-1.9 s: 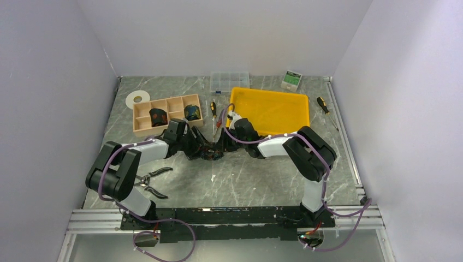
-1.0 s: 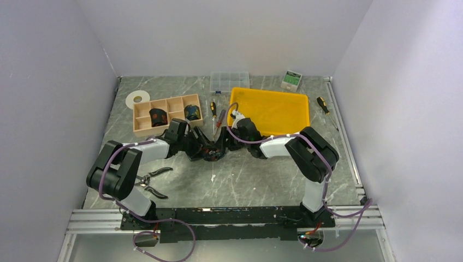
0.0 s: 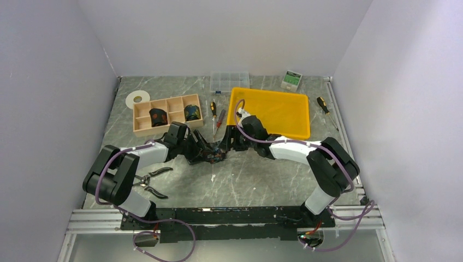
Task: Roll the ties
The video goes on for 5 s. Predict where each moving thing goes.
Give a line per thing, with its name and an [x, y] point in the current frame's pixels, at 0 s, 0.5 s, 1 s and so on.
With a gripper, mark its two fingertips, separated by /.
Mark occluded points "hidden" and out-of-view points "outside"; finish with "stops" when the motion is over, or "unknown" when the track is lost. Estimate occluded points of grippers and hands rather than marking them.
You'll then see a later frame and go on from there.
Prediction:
dark floral rolled tie: [215, 153] [215, 152] [214, 151] [215, 151] [216, 151] [215, 151] [213, 151] [203, 144] [173, 122] [170, 124] [169, 124]
robot's left gripper: [204, 160]/[214, 151] [201, 160]/[211, 152] [200, 156]/[213, 149] [209, 155]/[218, 146] [211, 155]/[217, 149] [213, 154]/[215, 152] [211, 155]/[214, 152] [201, 146]/[204, 143] [169, 125]/[172, 122] [165, 126]/[169, 124] [164, 127]/[168, 125]
robot's right gripper: [219, 147]/[230, 146] [222, 151]/[228, 151] [221, 149]/[227, 149] [222, 149]/[227, 149] [222, 148]/[227, 149] [221, 148]/[227, 149] [222, 143]/[234, 143] [226, 132]/[239, 131] [205, 119]/[218, 118] [202, 116]/[215, 116] [199, 115]/[212, 115]

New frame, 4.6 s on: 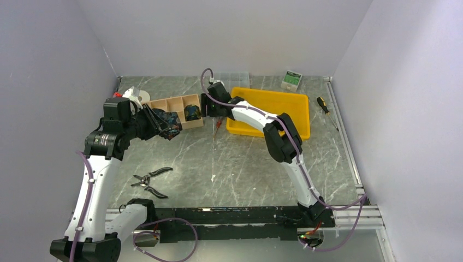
dark floral rolled tie: [169, 124] [169, 124] [171, 125] [175, 129] [178, 132] [181, 131] [186, 130] [200, 130] [180, 128] [174, 132] [173, 132]
wooden compartment box: [169, 114] [169, 115] [174, 119] [187, 131] [191, 143] [194, 148] stops
dark rolled tie with red pattern: [158, 117] [158, 117] [161, 117] hidden [182, 148] [185, 152] stops
dark rolled tie with blue and yellow pattern: [192, 112] [192, 112] [198, 119] [212, 134] [217, 144] [221, 150] [224, 151] stops
black and yellow screwdriver: [213, 116] [213, 116] [215, 116] [221, 114] stops
blue and red screwdriver: [218, 124] [218, 124] [218, 124] hidden hidden [228, 124] stops
robot's left gripper: [165, 127]/[168, 125] [164, 127]/[168, 125] [166, 129]/[170, 126] [171, 131]/[174, 129] [173, 134]/[177, 132] [177, 134]/[181, 132] [182, 132]/[185, 130] [199, 133]/[202, 131] [177, 130]/[179, 127] [172, 136]/[174, 133] [170, 133]/[173, 130]
robot's right gripper: [201, 115]/[213, 114] [199, 117]/[209, 116] [205, 126]/[210, 126] [219, 142]/[223, 141] [226, 151]/[230, 149] [229, 155]/[235, 152] [234, 143]/[251, 138] [245, 151]/[260, 148] [243, 151]/[258, 148] [239, 152]/[254, 149] [240, 156]/[254, 153]

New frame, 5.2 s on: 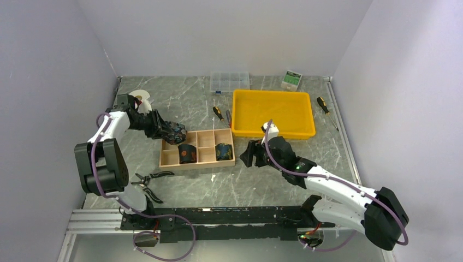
dark floral rolled tie: [174, 133] [176, 121] [174, 131] [173, 134] [173, 137] [172, 139] [170, 140] stops
robot's left gripper: [172, 135]/[174, 133] [174, 123]/[176, 121] [172, 133]/[174, 131] [171, 141]/[174, 138] [168, 142]/[171, 139] [166, 130]/[169, 128] [165, 144]/[168, 142] stops

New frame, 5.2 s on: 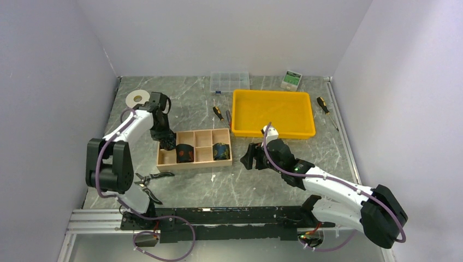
dark floral rolled tie: [168, 140] [169, 138] [169, 137] [170, 135] [172, 132] [173, 131] [174, 130] [174, 130] [174, 130] [174, 130] [172, 127]
robot's left gripper: [162, 140]/[167, 139] [164, 137]/[169, 136] [166, 137]/[170, 136] [166, 135]/[170, 134] [166, 131]/[171, 131] [171, 129]/[175, 129] [168, 132]/[178, 130] [162, 125]/[177, 123] [157, 132]/[173, 128] [169, 133]/[180, 128] [174, 133]/[177, 132]

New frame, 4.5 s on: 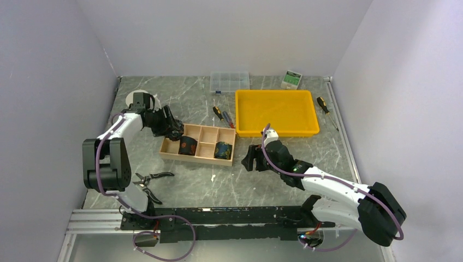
dark floral rolled tie: [174, 130] [171, 127] [176, 121] [204, 151] [227, 186] [220, 184] [214, 183] [213, 182] [216, 180] [215, 179] [214, 175]
robot's left gripper: [170, 133]/[180, 129] [174, 133]/[177, 131] [161, 110]/[165, 109] [207, 157]/[209, 157] [230, 192]/[232, 192] [215, 191]/[219, 190] [196, 183]/[209, 181] [198, 195]/[203, 195] [205, 201]/[205, 201] [209, 196]/[209, 196] [204, 185]/[204, 185]
robot's right gripper: [242, 161]/[256, 159] [242, 161]/[256, 159] [244, 158]/[258, 156] [252, 146]/[267, 144] [258, 143]/[274, 142] [254, 149]/[270, 147] [250, 149]/[265, 148] [246, 152]/[262, 150] [246, 152]/[261, 150] [245, 153]/[260, 152] [239, 156]/[253, 154]

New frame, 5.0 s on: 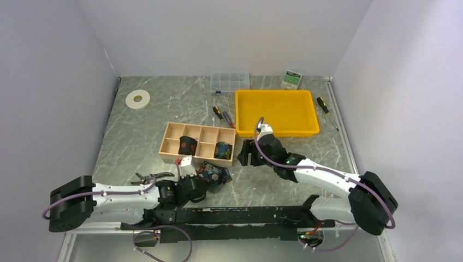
robot's left gripper: [204, 185]/[204, 185] [214, 183]/[214, 183] [215, 183]/[215, 183] [216, 179]/[216, 179] [213, 179]/[213, 179] [214, 179]/[214, 179] [200, 179]/[209, 179] [188, 168]/[199, 165] [196, 169]/[206, 165] [201, 171]/[210, 168] [212, 172]/[220, 171]
robot's right gripper: [238, 157]/[252, 155] [231, 156]/[244, 155] [231, 155]/[235, 155] [230, 155]/[233, 155] [230, 155]/[233, 155] [230, 156]/[233, 156] [230, 162]/[241, 160] [219, 170]/[227, 169] [219, 173]/[224, 173] [221, 175]/[226, 175] [223, 175]/[227, 175]

